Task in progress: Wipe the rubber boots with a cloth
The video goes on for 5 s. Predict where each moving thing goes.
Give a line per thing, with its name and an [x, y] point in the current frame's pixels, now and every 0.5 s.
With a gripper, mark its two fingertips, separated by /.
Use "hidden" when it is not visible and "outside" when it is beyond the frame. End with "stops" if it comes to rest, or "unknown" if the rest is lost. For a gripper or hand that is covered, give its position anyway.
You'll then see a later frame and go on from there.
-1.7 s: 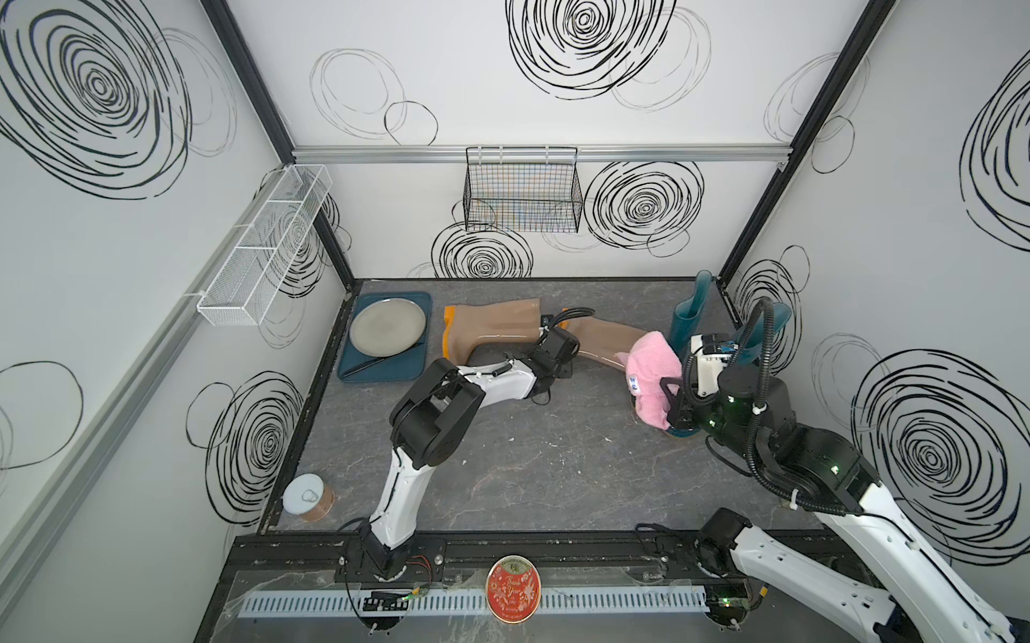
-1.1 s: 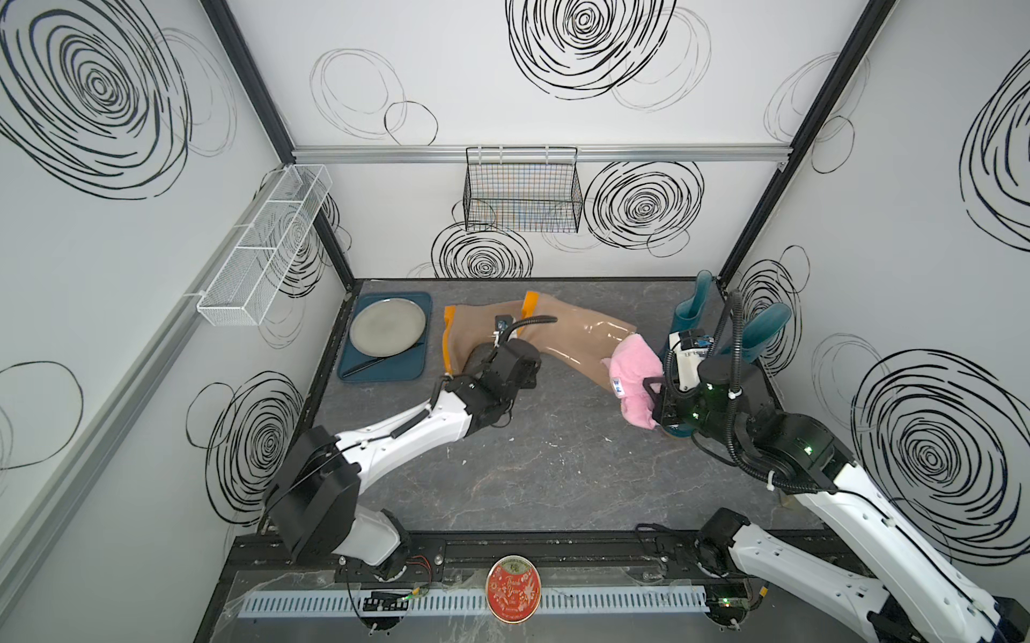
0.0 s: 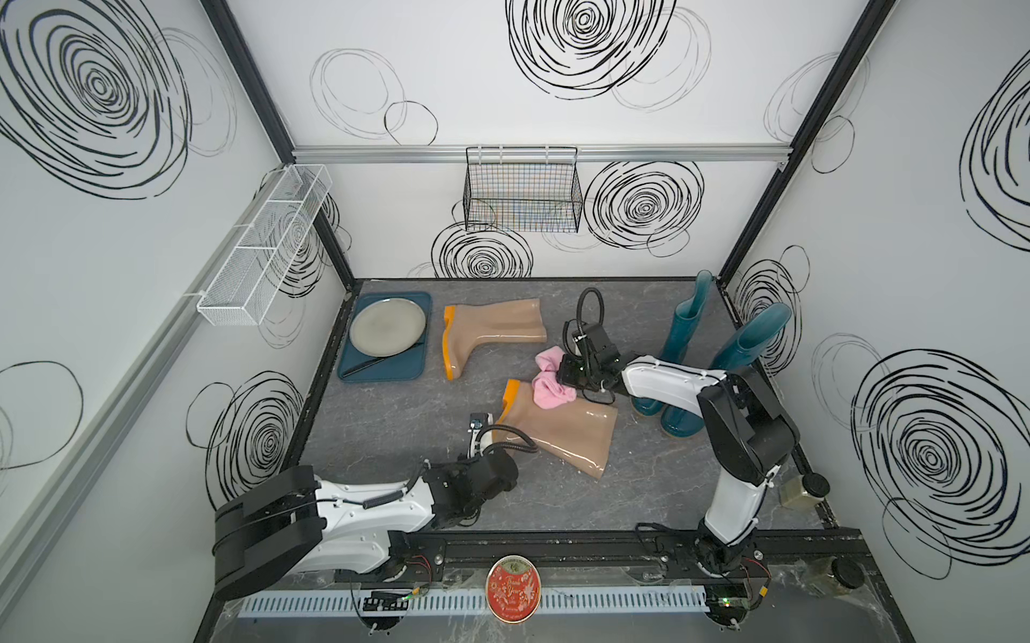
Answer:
pink cloth: [554, 378] [567, 409] [580, 441] [561, 443] [553, 437] [565, 436] [527, 432] [523, 462] [522, 475] [537, 451] [573, 454]
right gripper: [558, 373]/[562, 383] [570, 405]/[572, 415] [581, 437]/[583, 448] [557, 435]/[560, 445] [548, 427]/[553, 437] [566, 431]/[570, 443] [524, 429]/[529, 440] [514, 458]/[521, 467] [511, 468]/[519, 478] [534, 444]/[541, 453] [577, 448]/[582, 458]

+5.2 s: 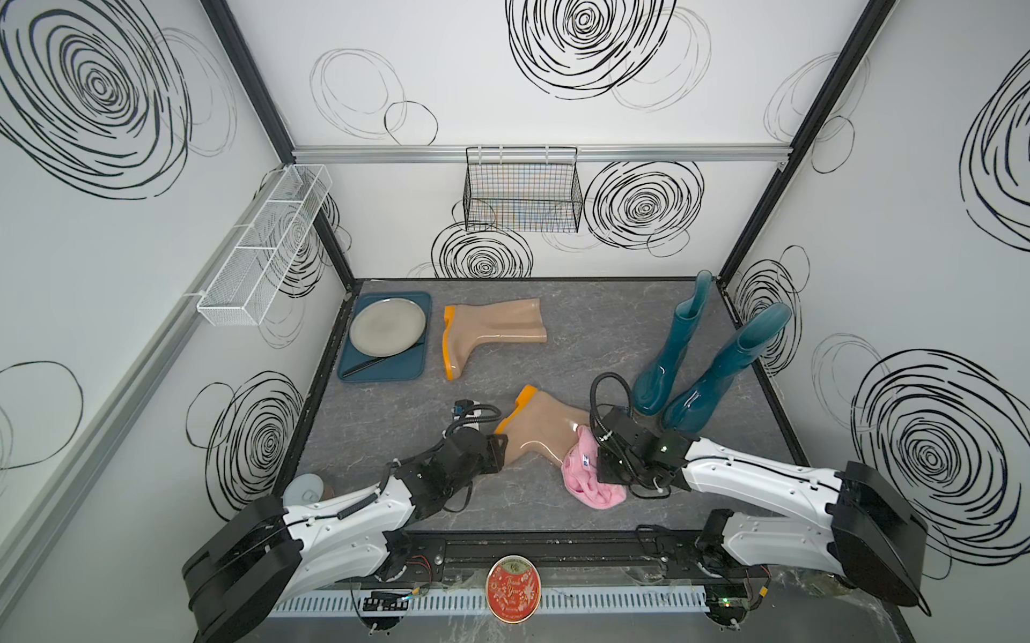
pink cloth: [591, 469] [549, 406] [551, 398] [581, 426] [610, 454] [609, 442] [588, 459] [610, 451] [637, 397] [676, 380] [700, 374]
left gripper: [496, 439]/[504, 463] [496, 441]/[504, 464] [496, 441]/[505, 464] [498, 440]/[507, 463] [499, 439]/[510, 462] [495, 442]/[505, 465] [494, 444]/[503, 466] [495, 441]/[506, 464] [518, 450]/[533, 461] [576, 462]/[589, 474] [604, 464]/[616, 477]
right gripper: [595, 463]/[599, 474] [552, 399]/[556, 409] [551, 391]/[556, 401] [579, 421]/[583, 431] [608, 451]/[611, 462] [611, 436]/[613, 447] [589, 454]/[592, 465] [615, 448]/[617, 460] [644, 400]/[645, 415] [685, 385]/[689, 404] [709, 380]/[713, 401]

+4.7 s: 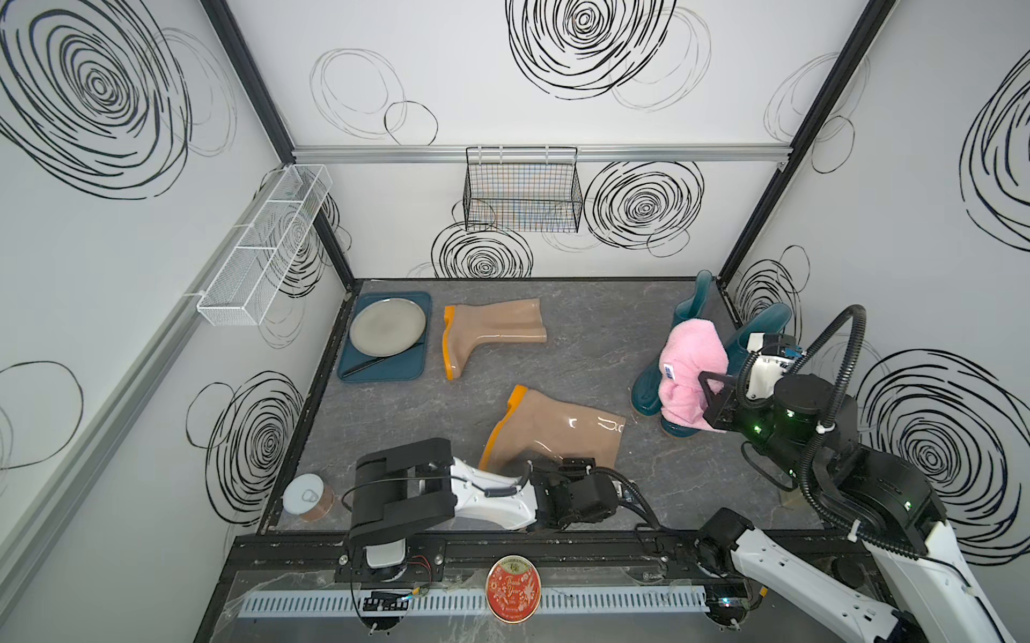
tan rubber boot with orange sole: [554, 431] [554, 430] [553, 427] [552, 420] [576, 409] [561, 409] [507, 416] [505, 429] [526, 431] [538, 440] [538, 440]
pink cloth: [692, 373] [705, 374] [714, 375] [715, 375] [715, 375] [660, 389] [578, 413] [541, 391] [534, 391] [563, 387] [554, 387]
left gripper: [599, 466]/[612, 479] [607, 463]/[620, 475] [612, 452]/[624, 463] [612, 428]/[624, 440] [597, 388]/[612, 397] [534, 391]/[553, 397] [454, 408]/[475, 413] [446, 421]/[457, 428] [465, 429]/[478, 436] [472, 434]/[486, 442] [472, 434]/[484, 444]
right gripper: [702, 379]/[706, 400] [714, 380]/[718, 401] [722, 381]/[725, 402] [723, 381]/[727, 402] [723, 381]/[726, 402] [668, 392]/[672, 410] [584, 410]/[589, 423] [544, 386]/[549, 399] [533, 384]/[536, 395] [560, 383]/[563, 394] [552, 384]/[557, 395]

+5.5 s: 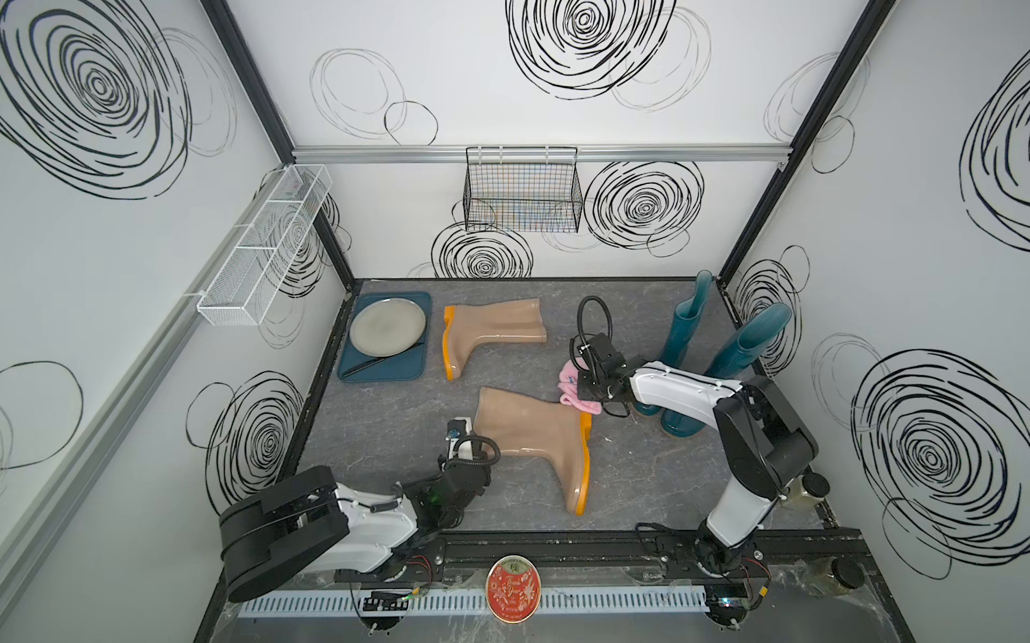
pink cloth: [578, 387] [562, 403] [549, 417] [523, 417] [547, 429] [487, 421] [498, 431] [496, 444] [546, 440] [546, 460] [552, 429]
right gripper: [578, 383]/[581, 394] [564, 404]/[568, 415] [551, 414]/[556, 425] [529, 413]/[534, 425] [552, 426]/[557, 437] [489, 417]/[495, 429] [499, 427]/[506, 438] [491, 436]/[497, 447] [552, 439]/[558, 450] [552, 452]/[558, 463] [561, 423]/[566, 434]

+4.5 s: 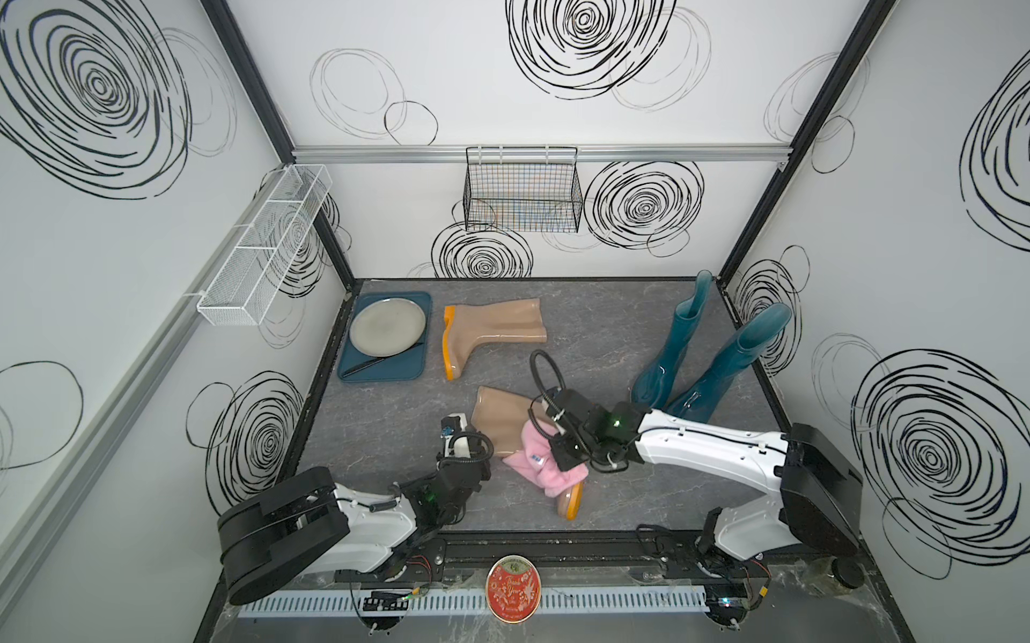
pink cloth: [546, 460] [552, 429] [558, 398] [534, 384] [507, 384] [546, 399] [553, 419] [551, 440] [550, 442] [548, 411] [547, 424]
right gripper: [552, 452]/[558, 463] [561, 423]/[566, 434] [571, 394]/[575, 405] [541, 380]/[545, 391] [506, 380]/[510, 391] [547, 398]/[552, 409] [555, 419]/[561, 430] [554, 441]/[561, 452] [553, 440]/[561, 452] [551, 406]/[557, 418] [551, 424]/[558, 435]

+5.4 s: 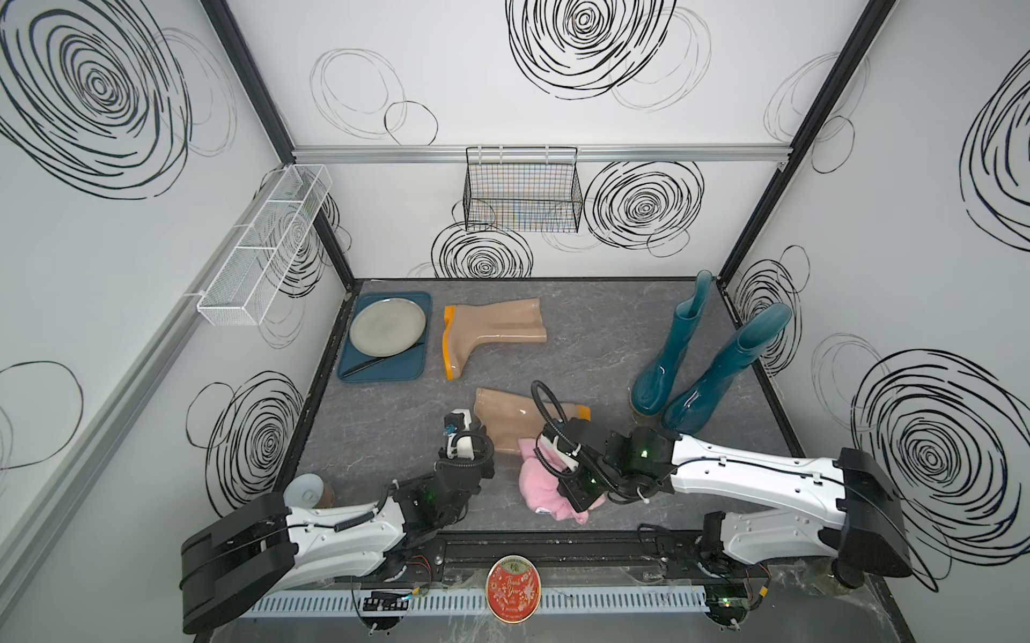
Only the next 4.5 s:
tan rubber boot with orange sole: [536, 442] [550, 421] [557, 391] [563, 363] [567, 342] [573, 338] stops
pink cloth: [554, 482] [642, 379] [653, 365] [657, 349] [649, 333] [643, 329] [633, 332] [623, 335] [616, 340] [616, 342]
left gripper: [472, 429]/[486, 439] [500, 386]/[513, 394] [531, 352]/[543, 361] [553, 319]/[565, 328] [566, 295]/[579, 302] [577, 295]/[589, 301] [572, 296]/[585, 302] [507, 301]/[519, 318] [461, 329]/[469, 351] [452, 338]/[459, 360]
right gripper: [560, 485]/[568, 497] [650, 387]/[658, 403] [661, 374]/[669, 392] [665, 359]/[673, 378] [657, 342]/[666, 362] [651, 339]/[659, 358] [642, 342]/[650, 361] [633, 345]/[641, 364] [626, 348]/[634, 367] [626, 350]/[634, 370]

